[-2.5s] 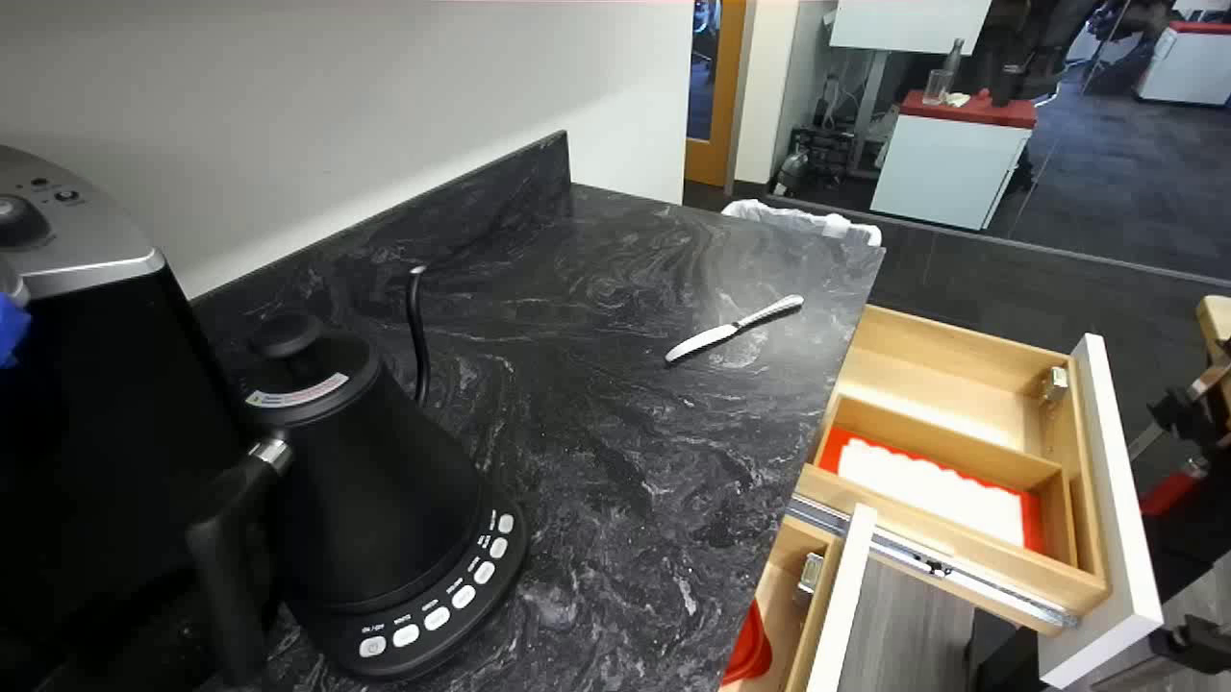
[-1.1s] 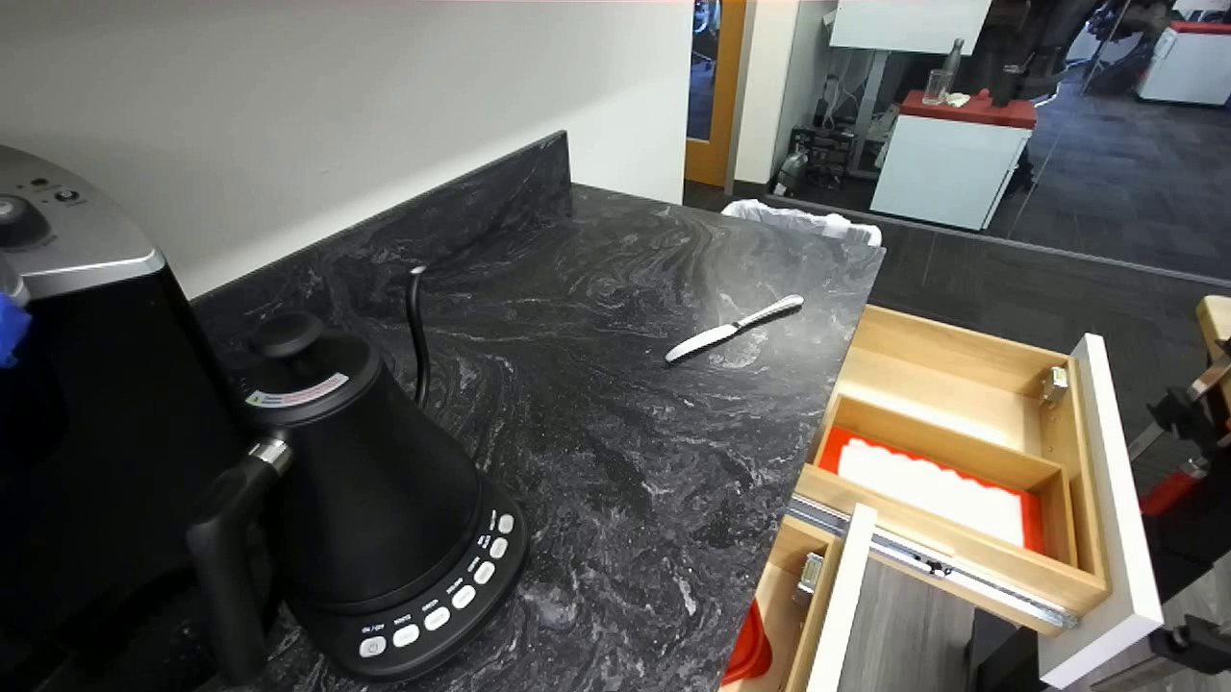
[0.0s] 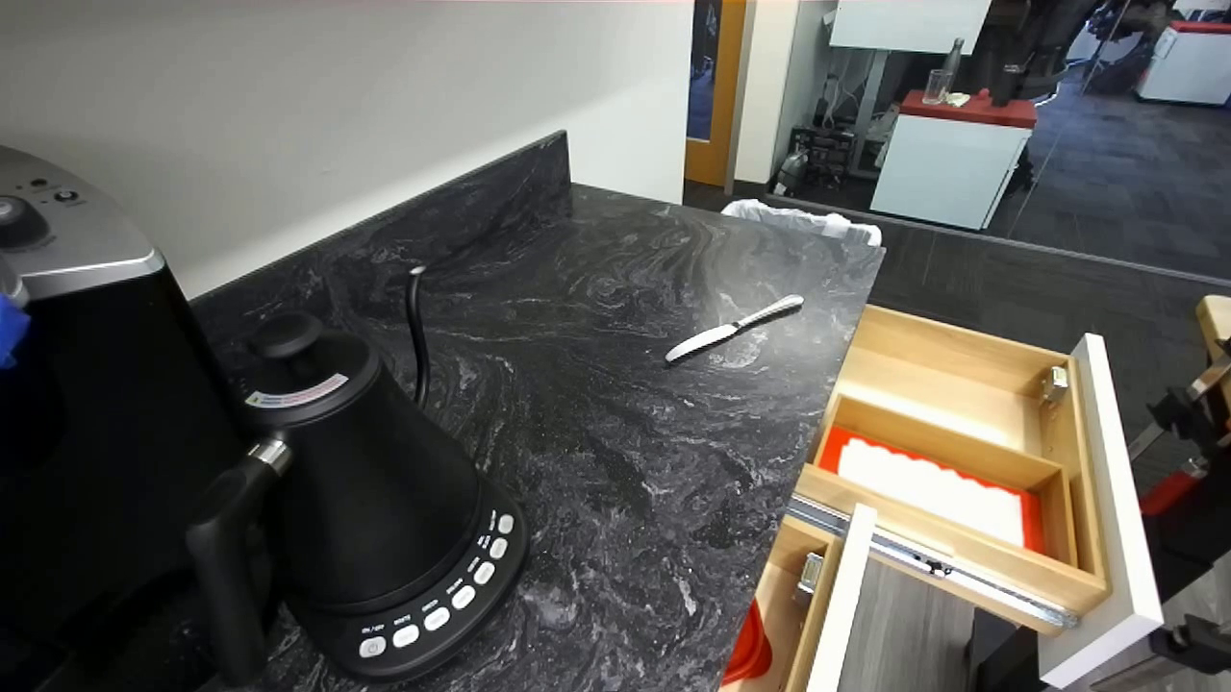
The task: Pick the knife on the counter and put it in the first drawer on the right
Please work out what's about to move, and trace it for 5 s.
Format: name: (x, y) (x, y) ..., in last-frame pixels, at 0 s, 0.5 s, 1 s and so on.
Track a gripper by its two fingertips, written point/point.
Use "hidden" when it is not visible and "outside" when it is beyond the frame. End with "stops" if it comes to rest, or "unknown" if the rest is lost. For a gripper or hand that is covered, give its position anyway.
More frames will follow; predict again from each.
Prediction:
gripper: outside outside/(976, 4) outside/(951, 3) (943, 34)/(932, 59) (873, 127)/(877, 164) (829, 157)/(838, 203) (782, 159)/(798, 211) (776, 172)/(791, 223) (776, 174)/(791, 225) (770, 177)/(794, 228) (743, 206)/(787, 246)

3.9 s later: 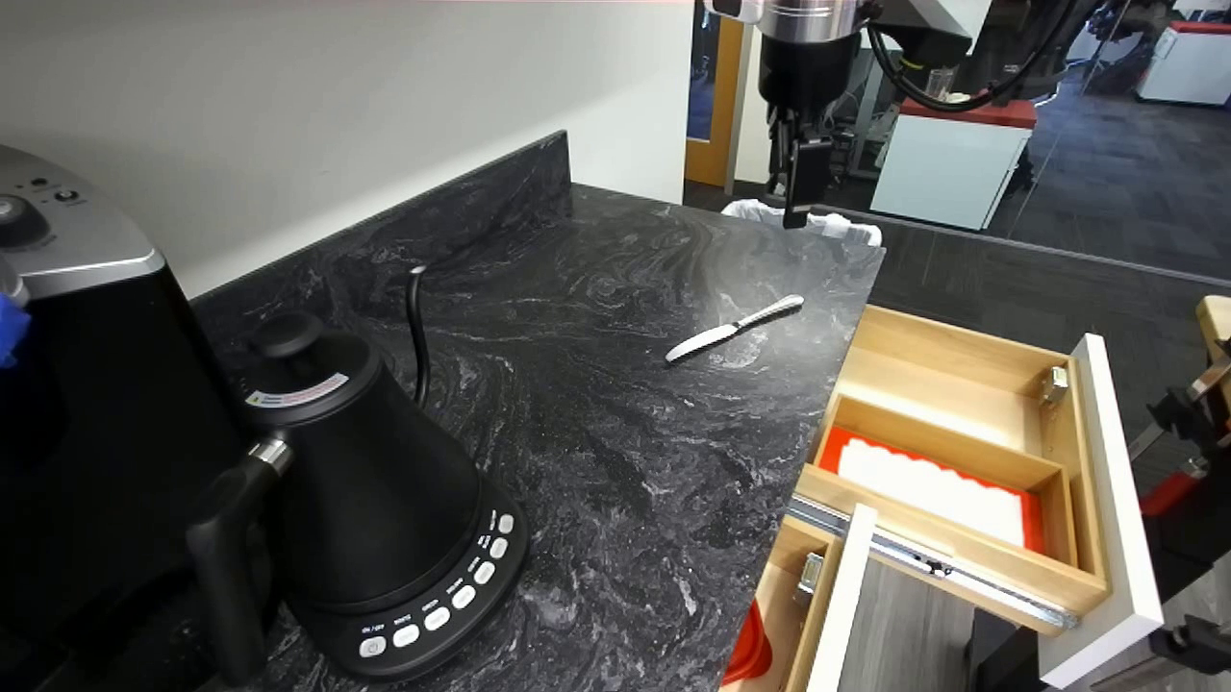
silver table knife: (735, 327) (735, 327) (735, 327) (735, 327) (735, 327) (735, 327) (735, 327) (741, 331) (759, 338) (776, 316) (788, 286)
gripper: (776, 173)/(791, 223) (774, 177)/(792, 228) (754, 195)/(795, 238) (716, 237)/(765, 270) (692, 272)/(745, 299) (704, 297)/(758, 321) (721, 316)/(775, 337) (732, 327)/(762, 339) (754, 339)/(763, 342) (772, 313)/(780, 317) (793, 294)/(801, 297)

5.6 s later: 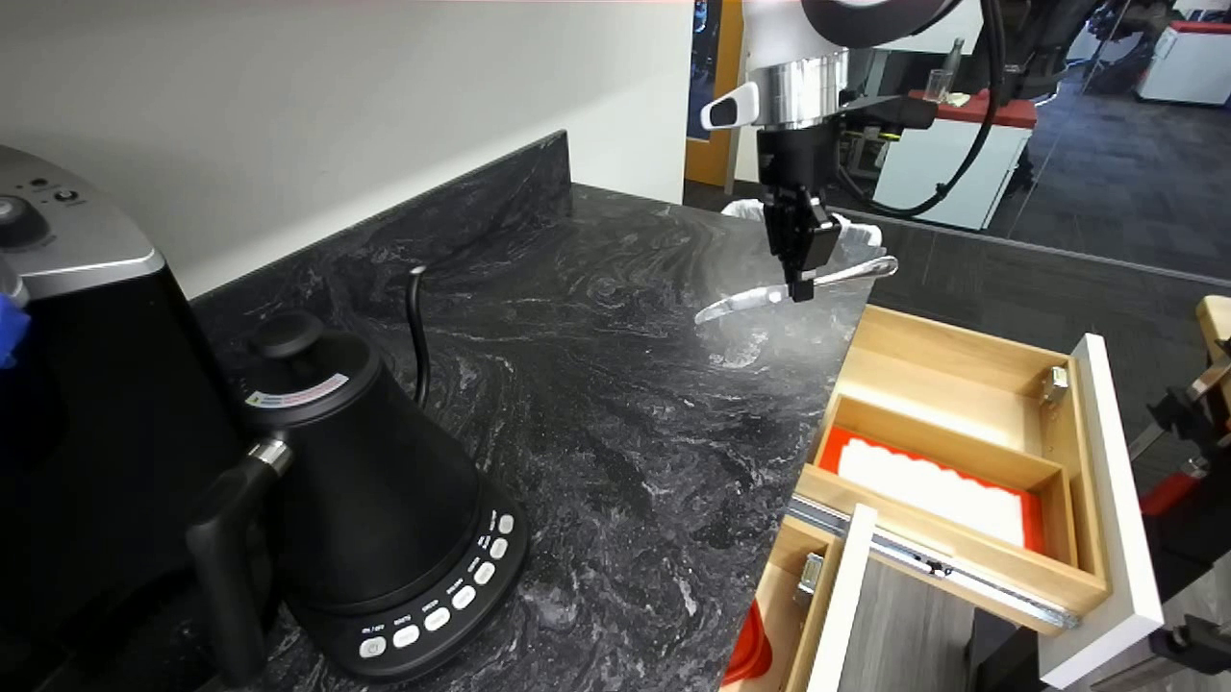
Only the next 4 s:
silver table knife: (796, 286) (830, 297) (866, 329) (902, 360) (940, 389) (983, 404) (989, 414) (951, 466) (923, 504)
gripper: (796, 295)/(801, 299) (840, 289)/(846, 294) (870, 323)/(875, 330) (882, 375)/(883, 383) (926, 388)/(923, 395) (970, 406)/(967, 414) (977, 408)/(975, 415) (984, 398)/(977, 426) (989, 383)/(977, 436)

